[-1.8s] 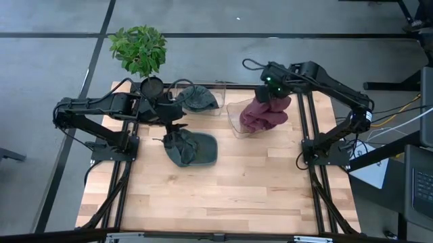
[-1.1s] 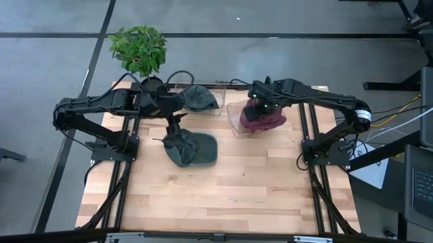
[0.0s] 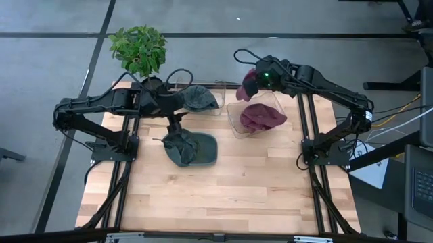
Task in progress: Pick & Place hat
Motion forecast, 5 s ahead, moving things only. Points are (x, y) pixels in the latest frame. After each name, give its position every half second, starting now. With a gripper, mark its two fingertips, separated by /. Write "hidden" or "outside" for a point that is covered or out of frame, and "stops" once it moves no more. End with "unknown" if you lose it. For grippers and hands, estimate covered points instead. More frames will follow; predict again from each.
maroon hat: (250, 85) (255, 93) (260, 100) (261, 109) (257, 116) stops
robot's right gripper: (256, 74)/(257, 73) (256, 75)/(256, 75) (261, 88)/(262, 88) (265, 93)/(266, 93) (258, 104)/(258, 104) (256, 119)/(257, 118) (259, 122)/(264, 118) (248, 100)/(254, 96) (247, 111)/(247, 111) (263, 125)/(263, 125) (257, 127)/(257, 127)

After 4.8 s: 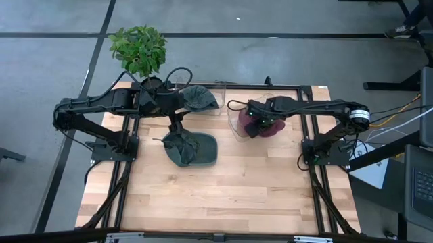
dark green baseball cap: (190, 148) (190, 148) (190, 148) (190, 148) (190, 148) (190, 148) (190, 148) (191, 148) (183, 146) (174, 142) (176, 125)
robot's left gripper: (188, 102)/(190, 111) (188, 102)/(190, 111) (187, 102)/(190, 112) (181, 118)/(181, 127) (179, 131)/(179, 140) (175, 145)/(177, 153) (173, 152)/(176, 160) (174, 153)/(177, 161) (174, 151)/(176, 160) (160, 132)/(160, 141) (147, 109)/(146, 116)
robot's right gripper: (259, 126)/(259, 126) (256, 123)/(257, 123) (256, 106)/(257, 106) (227, 113)/(230, 109) (214, 150)/(214, 144) (211, 163)/(211, 156) (202, 172)/(202, 159) (203, 169)/(203, 157) (205, 163)/(205, 162) (195, 147)/(195, 147) (182, 107)/(182, 107)

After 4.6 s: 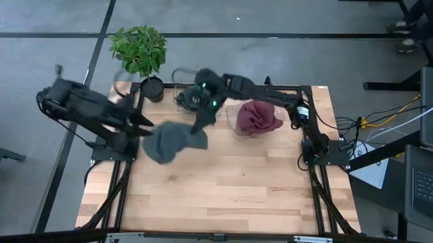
dark green baseball cap: (172, 141) (178, 121) (183, 101) (189, 85) (192, 85) (196, 85) (196, 90) (194, 99) (192, 108) (191, 107) (196, 105)
robot's left gripper: (155, 127)/(154, 135) (148, 105)/(147, 112) (145, 97)/(145, 101) (155, 93)/(155, 94) (166, 84)/(173, 94) (171, 75)/(182, 90) (175, 77)/(182, 87) (174, 92)/(174, 93) (178, 104)/(178, 105) (181, 98)/(181, 99) (193, 89)/(194, 90)
robot's right gripper: (192, 137)/(192, 137) (180, 103)/(180, 103) (182, 98)/(182, 98) (212, 84)/(212, 84) (218, 84)/(218, 83) (217, 84)/(217, 83) (217, 87)/(217, 86) (219, 89)/(219, 88) (222, 93)/(222, 90) (220, 98)/(221, 89) (205, 98)/(204, 86)

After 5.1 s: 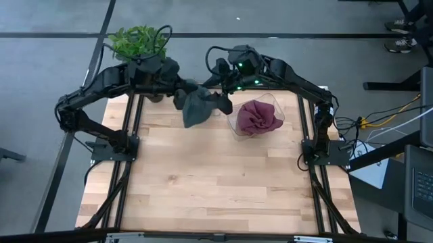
dark green baseball cap: (198, 105) (198, 98) (202, 109) (210, 122) (211, 124) (212, 124) (212, 124) (212, 125) (206, 127) (202, 110) (204, 86)
robot's left gripper: (196, 87)/(196, 88) (202, 87)/(202, 88) (194, 94)/(195, 97) (190, 100)/(188, 110) (195, 95)/(191, 107) (202, 109)/(197, 119) (209, 105)/(205, 115) (204, 111)/(204, 111) (193, 103)/(193, 104) (193, 92)/(193, 93) (192, 65)/(193, 65)
robot's right gripper: (203, 99)/(203, 87) (200, 95)/(201, 87) (201, 101)/(201, 101) (211, 118)/(211, 118) (211, 119)/(211, 119) (210, 119)/(210, 119) (210, 121)/(210, 120) (209, 120)/(209, 119) (218, 127)/(218, 123) (229, 122)/(230, 116) (235, 115)/(236, 109)

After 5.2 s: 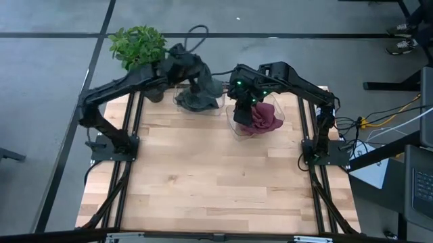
dark green baseball cap: (206, 87) (202, 91) (202, 93) (201, 94) (201, 97) (201, 99) stops
robot's left gripper: (199, 63)/(200, 64) (195, 68)/(195, 69) (197, 70)/(197, 70) (198, 73)/(198, 74) (194, 93)/(195, 93) (199, 103)/(200, 106) (197, 104)/(200, 114) (197, 103)/(200, 114) (193, 94)/(195, 107) (179, 83)/(182, 97) (173, 92)/(175, 106)
robot's right gripper: (235, 112)/(237, 106) (235, 112)/(236, 105) (230, 109)/(231, 103) (229, 111)/(230, 105) (229, 112)/(230, 106) (229, 112)/(230, 106) (231, 112)/(232, 106) (241, 112)/(241, 105) (251, 108)/(252, 101) (244, 103)/(246, 97) (251, 112)/(251, 106)

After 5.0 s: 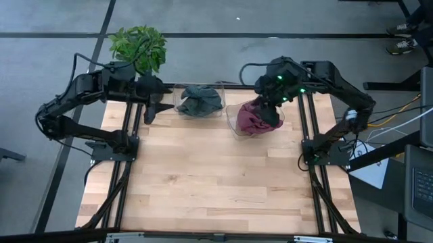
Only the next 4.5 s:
robot's left gripper: (173, 92)/(175, 106) (171, 96)/(172, 109) (171, 94)/(173, 107) (170, 94)/(173, 107) (170, 95)/(173, 107) (171, 104)/(172, 116) (176, 114)/(177, 124) (175, 118)/(175, 127) (173, 122)/(173, 131) (174, 128)/(174, 137)
robot's right gripper: (251, 112)/(251, 106) (259, 117)/(258, 111) (269, 122)/(267, 116) (279, 126)/(277, 119) (282, 127)/(281, 121) (273, 134)/(273, 128) stops

